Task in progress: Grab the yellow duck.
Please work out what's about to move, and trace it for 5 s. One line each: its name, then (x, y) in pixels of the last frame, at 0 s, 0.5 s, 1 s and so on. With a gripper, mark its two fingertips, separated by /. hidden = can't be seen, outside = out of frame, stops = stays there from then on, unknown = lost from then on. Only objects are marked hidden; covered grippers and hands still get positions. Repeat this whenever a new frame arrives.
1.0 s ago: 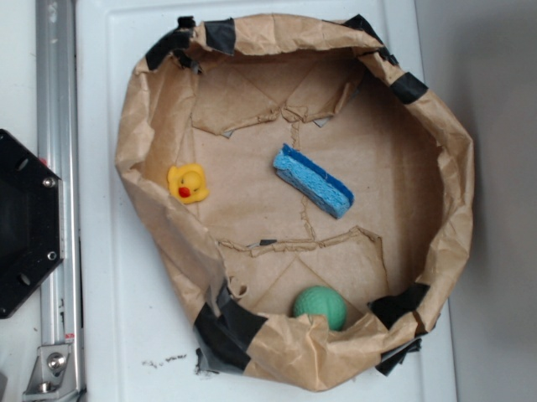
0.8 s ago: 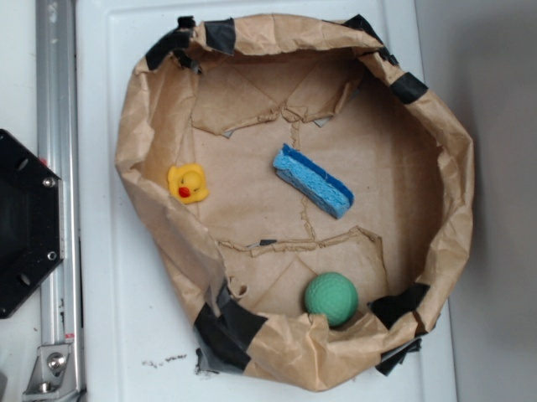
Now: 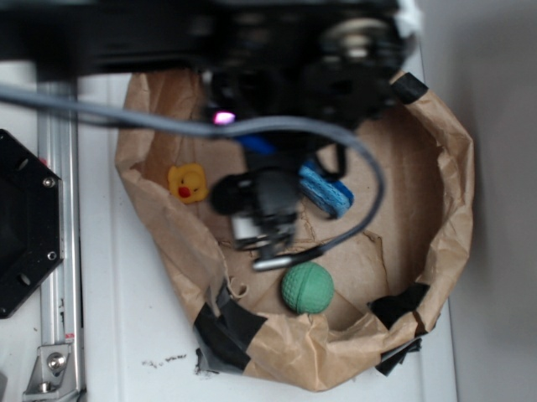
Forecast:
yellow rubber duck: (188, 183) (188, 183) (188, 183) (180, 184) (193, 185) (243, 184) (258, 185) (263, 186) (263, 186) (256, 186) (230, 184)
blue sponge: (313, 181) (313, 181) (313, 181) (313, 181) (313, 181) (313, 181) (313, 181) (313, 181) (313, 181) (327, 185) (326, 186)
black robot gripper: (239, 130)/(298, 121) (239, 161)/(298, 149) (239, 168)/(298, 155) (223, 170)/(279, 165) (200, 168)/(253, 168) (184, 159)/(237, 151) (197, 157)/(250, 155) (221, 160)/(271, 163) (256, 173)/(299, 173) (267, 183)/(298, 176) (237, 183)/(269, 170)

